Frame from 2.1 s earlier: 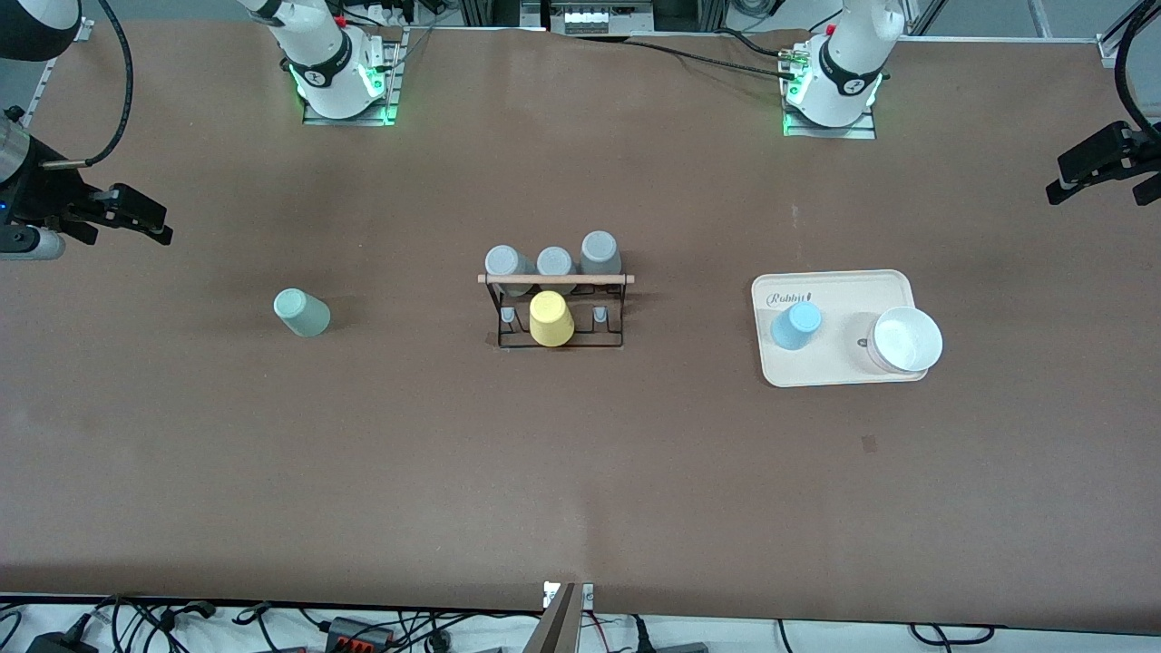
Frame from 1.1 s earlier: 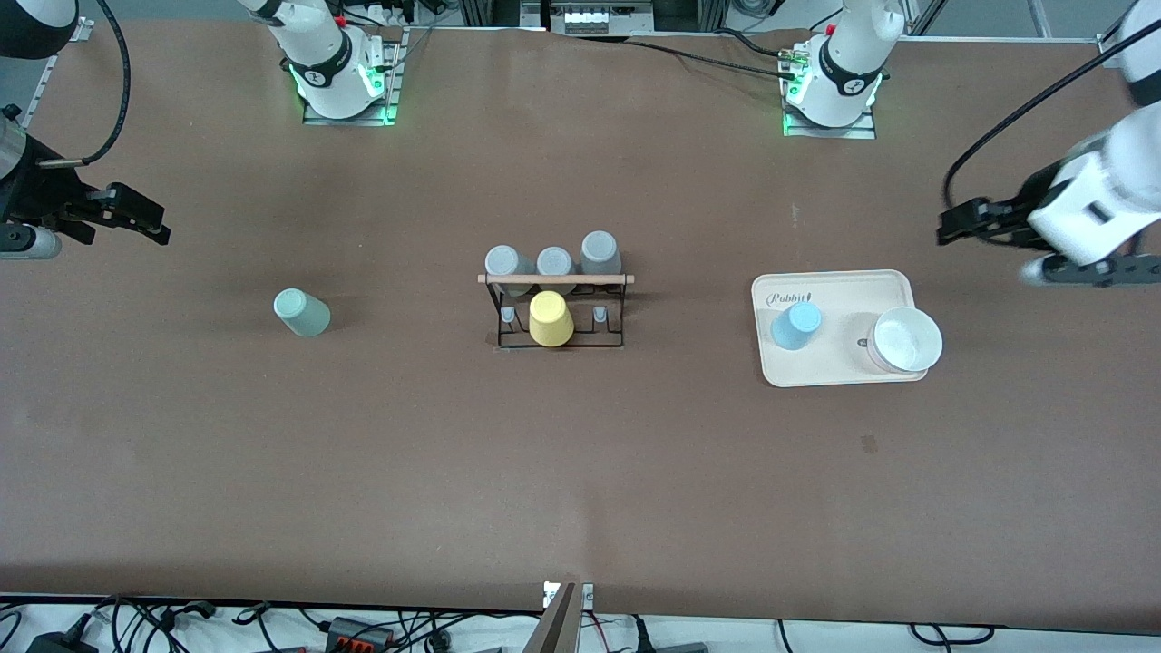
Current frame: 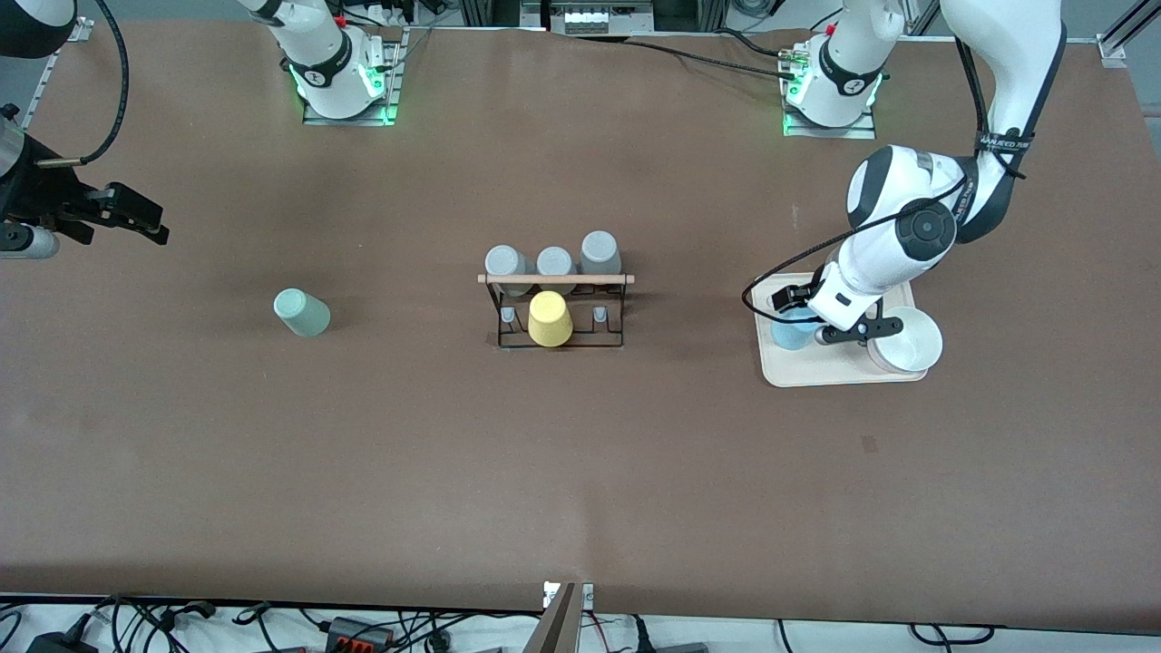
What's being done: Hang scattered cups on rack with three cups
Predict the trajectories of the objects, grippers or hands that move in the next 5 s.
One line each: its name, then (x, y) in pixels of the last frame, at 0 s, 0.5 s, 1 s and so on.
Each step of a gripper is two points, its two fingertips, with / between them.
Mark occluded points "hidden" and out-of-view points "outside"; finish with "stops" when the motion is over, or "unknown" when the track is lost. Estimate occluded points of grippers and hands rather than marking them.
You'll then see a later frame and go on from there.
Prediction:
light blue cup: (795, 326) (795, 326) (798, 330) (802, 335) (787, 337) (711, 327) (644, 318) (611, 315) hidden hidden hidden
robot's left gripper: (782, 309)/(830, 302) (779, 313)/(826, 307) (780, 315)/(823, 310) (787, 319)/(818, 315) (781, 325)/(816, 317) (704, 307)/(738, 294) (617, 300)/(651, 285) (590, 297)/(622, 281) (583, 302)/(614, 287) (583, 307)/(614, 291) (580, 314)/(610, 298)

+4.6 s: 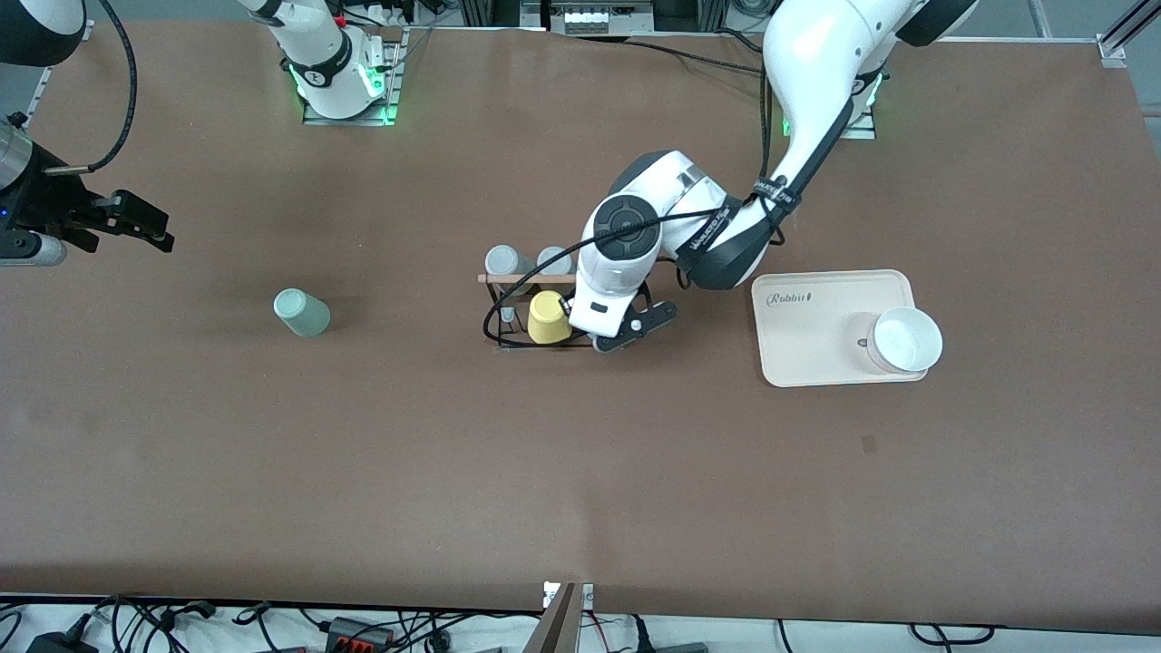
mint green cup: (301, 312) (301, 312) (301, 312) (301, 312) (301, 312) (301, 312) (301, 312) (301, 312) (299, 314) (308, 320) (385, 318)
robot's left gripper: (583, 310)/(614, 294) (578, 315)/(612, 298) (575, 319)/(622, 295) (677, 332)/(729, 301) (840, 330)/(902, 303) (932, 308)/(1004, 291) (978, 287)/(1051, 271) (1023, 252)/(1105, 244) (1033, 224)/(1115, 219) (1036, 214)/(1116, 211) (1033, 204)/(1115, 202)
robot's right gripper: (98, 246)/(167, 246) (101, 248)/(170, 248) (111, 255)/(178, 255) (153, 273)/(217, 271) (175, 294)/(235, 293) (229, 313)/(282, 310) (259, 307)/(307, 306) (268, 309)/(315, 307) (274, 308)/(313, 308) (262, 314)/(299, 312) (357, 307)/(396, 305)

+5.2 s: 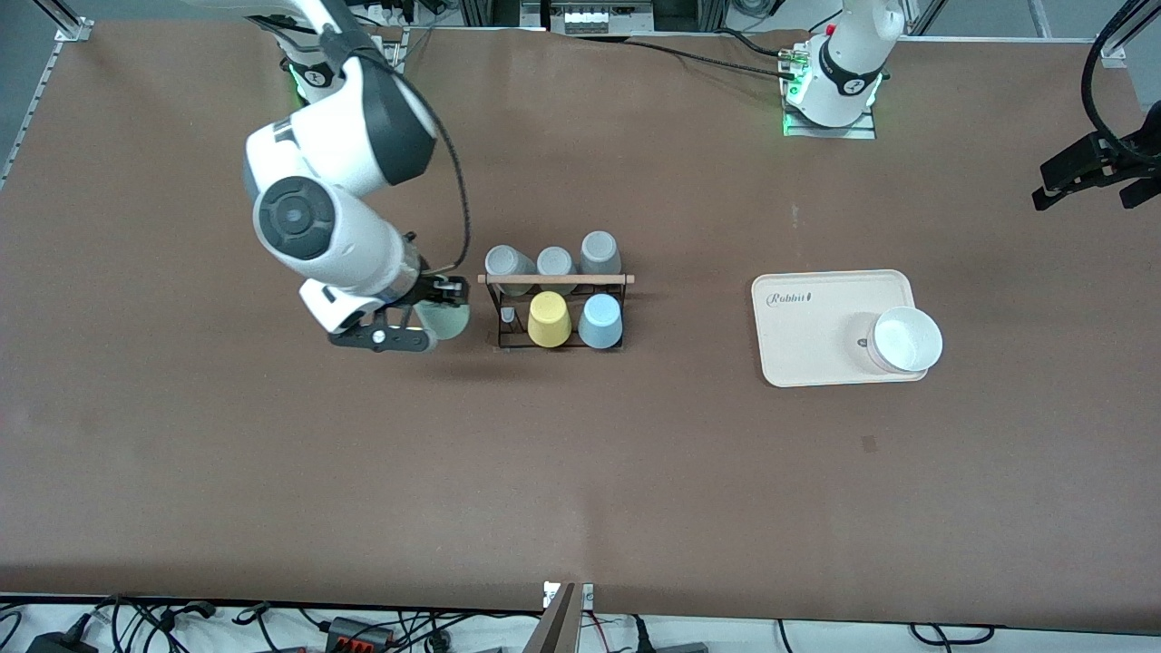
mint green cup: (441, 314) (491, 316) (504, 319) stops
robot's right gripper: (414, 298)/(454, 301) (466, 298)/(505, 305) (477, 303)/(514, 311) (482, 306)/(517, 314) (486, 306)/(521, 314) (473, 313)/(524, 327) (398, 336)/(453, 356) (243, 355)/(304, 370) (48, 333)/(120, 338) (47, 318)/(124, 316) (72, 283)/(145, 282)

